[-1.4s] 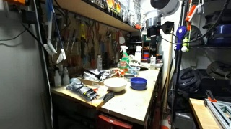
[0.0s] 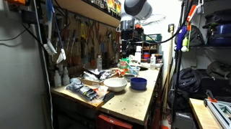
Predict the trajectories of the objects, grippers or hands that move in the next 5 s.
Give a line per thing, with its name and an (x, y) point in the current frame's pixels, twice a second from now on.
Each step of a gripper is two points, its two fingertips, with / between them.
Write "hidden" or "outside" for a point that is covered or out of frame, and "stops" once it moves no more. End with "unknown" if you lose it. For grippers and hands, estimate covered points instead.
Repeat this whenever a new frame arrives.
gripper: (128, 57)/(125, 59) (121, 65)/(119, 67) (115, 67)/(112, 69) (114, 74)/(112, 76) (114, 76)/(113, 77) (113, 77)/(113, 77) (113, 70)/(112, 72) (107, 71)/(104, 73) (107, 77)/(104, 78) (108, 78)/(104, 79) (108, 80)/(105, 81)

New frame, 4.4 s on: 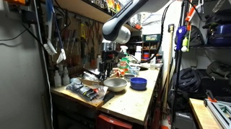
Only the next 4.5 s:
thin black plastic utensil: (101, 76) (101, 76) (102, 77) (103, 76) (109, 67) (113, 69) (116, 74) (119, 81) stops
gripper: (108, 77)/(104, 79) (107, 80)/(105, 81) (107, 81)/(106, 82) (107, 80)/(107, 80) (109, 71)/(109, 71) (111, 72)/(111, 72) (115, 79)/(115, 79) (117, 80)/(115, 81) (118, 70)/(114, 72) (118, 63)/(116, 64)

